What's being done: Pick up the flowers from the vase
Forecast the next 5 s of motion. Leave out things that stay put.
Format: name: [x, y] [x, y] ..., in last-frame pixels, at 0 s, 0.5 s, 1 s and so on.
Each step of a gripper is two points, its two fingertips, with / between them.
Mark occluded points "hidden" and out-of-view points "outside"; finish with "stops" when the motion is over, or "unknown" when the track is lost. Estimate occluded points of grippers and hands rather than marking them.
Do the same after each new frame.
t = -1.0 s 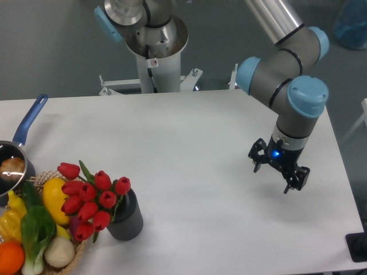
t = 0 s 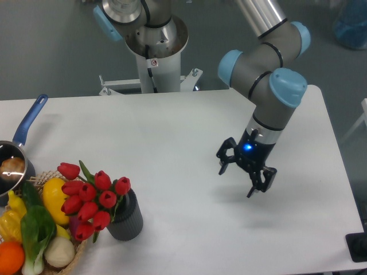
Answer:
red tulip bouquet: [95, 202] [95, 202] [95, 202] [94, 202] [93, 202] [89, 197] [87, 195] [80, 183] [73, 170] [85, 161] [130, 147]
dark gray ribbed vase: [123, 215] [123, 215] [123, 215] [123, 215] [122, 216] [118, 218] [116, 218] [115, 216] [116, 212] stops
gripper: [249, 194]/[223, 173] [214, 200]/[188, 176] [159, 202]/[135, 172] [137, 209]/[118, 178] [116, 211]/[100, 181] [102, 197]/[102, 197] [103, 196]/[103, 196] [94, 185]/[94, 185] [86, 176]/[86, 176] [92, 170]/[92, 170] [134, 160]/[134, 160]

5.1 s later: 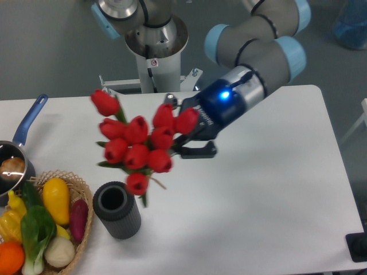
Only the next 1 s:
red tulip bouquet: [142, 143] [186, 160] [229, 177]
gripper: [143, 154]/[143, 154] [223, 156]/[223, 156] [245, 175]/[245, 175]

